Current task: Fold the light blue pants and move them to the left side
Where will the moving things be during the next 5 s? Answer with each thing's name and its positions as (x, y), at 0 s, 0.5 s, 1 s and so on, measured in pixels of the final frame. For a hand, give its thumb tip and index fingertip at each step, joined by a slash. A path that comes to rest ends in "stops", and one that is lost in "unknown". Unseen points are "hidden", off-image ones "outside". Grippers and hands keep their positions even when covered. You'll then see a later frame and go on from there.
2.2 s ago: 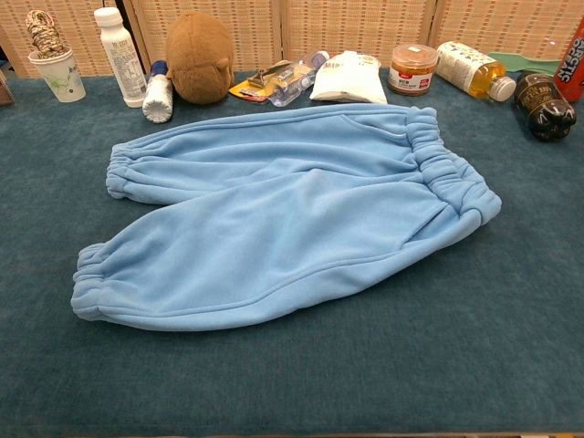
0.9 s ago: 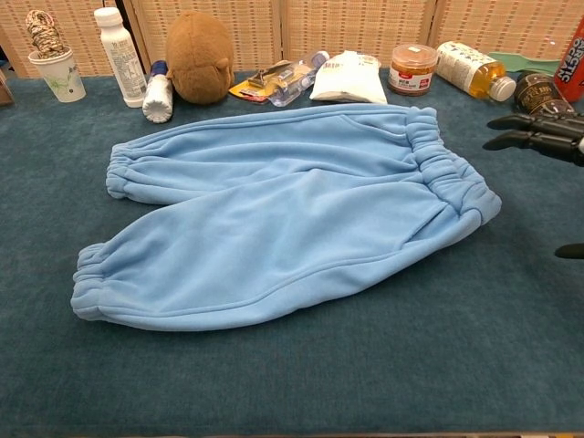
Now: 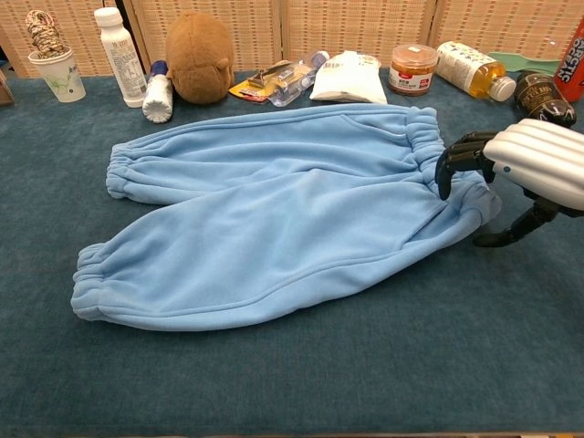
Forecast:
light blue pants: (281, 212) (280, 210) (280, 210) (279, 208) (279, 206) (280, 201) (281, 190) (274, 174) (269, 157) stops
left robot hand: outside outside outside (59, 317)/(143, 192) (97, 327)/(178, 225) (116, 302)/(167, 249) (120, 253)/(134, 243) (99, 186)/(109, 172) (89, 138)/(94, 125) (104, 123)/(105, 109) (124, 124)/(126, 109)
right robot hand: (474, 241)/(444, 199) (455, 201)/(443, 192) (453, 195)/(443, 188) (453, 194)/(444, 185) (456, 193)/(448, 184) (458, 192)/(450, 183) (460, 190)/(452, 180) (451, 162)/(444, 151) (433, 127)/(428, 116) (418, 119)/(415, 107) (405, 123)/(402, 111)

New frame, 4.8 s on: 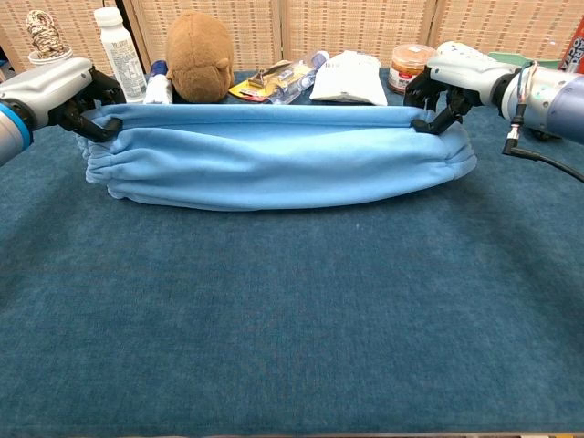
light blue pants: (273, 155) (273, 156) (274, 158) (274, 158) (274, 158) (274, 158) (274, 158) (275, 158) (273, 159) (265, 158) (254, 154)
left robot hand: (120, 123)/(121, 109) (130, 126)/(132, 110) (132, 121)/(140, 61) (97, 93)/(101, 17) (50, 99)/(64, 16) outside outside outside outside outside outside
right robot hand: (412, 123)/(408, 111) (395, 122)/(392, 111) (402, 119)/(371, 37) (439, 93)/(440, 0) (518, 147)/(455, 50) (515, 192)/(447, 137) (483, 194)/(417, 143) (466, 177)/(412, 134) (448, 161)/(411, 135) (419, 136)/(389, 119) (365, 99)/(340, 83)

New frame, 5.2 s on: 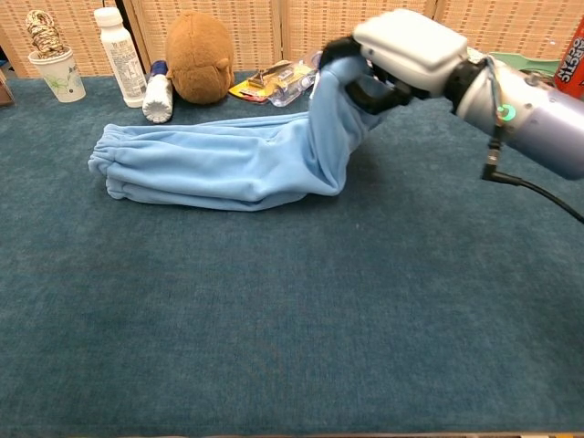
light blue pants: (251, 152) (226, 137) (200, 142) (185, 148) (189, 141) (190, 138) (190, 138) (190, 138) (190, 138) (185, 139) (178, 142)
left robot hand: outside outside outside outside outside outside outside (59, 91)/(92, 11) (161, 103)/(230, 43) (144, 165)/(216, 103) (121, 186)/(184, 112)
right robot hand: (348, 87)/(324, 71) (251, 67)/(228, 49) (172, 85)/(151, 64) (153, 102)/(131, 79) (154, 118)/(127, 50) (236, 83)/(227, 0) (370, 46)/(367, 0) outside outside outside outside

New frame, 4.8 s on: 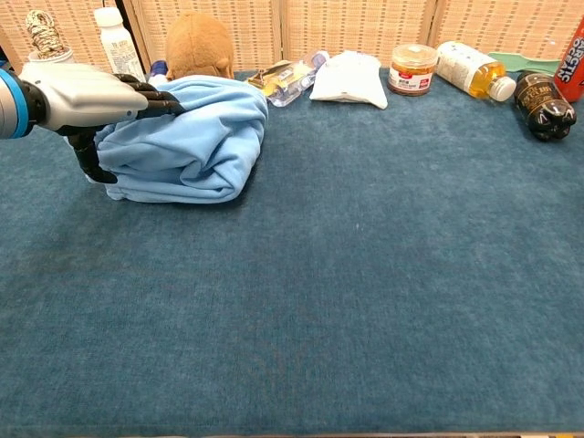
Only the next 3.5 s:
light blue pants: (178, 141) (178, 143) (181, 147) (182, 145) (166, 121) (57, 109) (14, 157) (10, 168)
left robot hand: (117, 181)/(185, 111) (127, 195)/(181, 113) (146, 198)/(192, 117) (151, 178)/(189, 117) (134, 139)/(168, 82) (14, 133)/(32, 62) outside outside

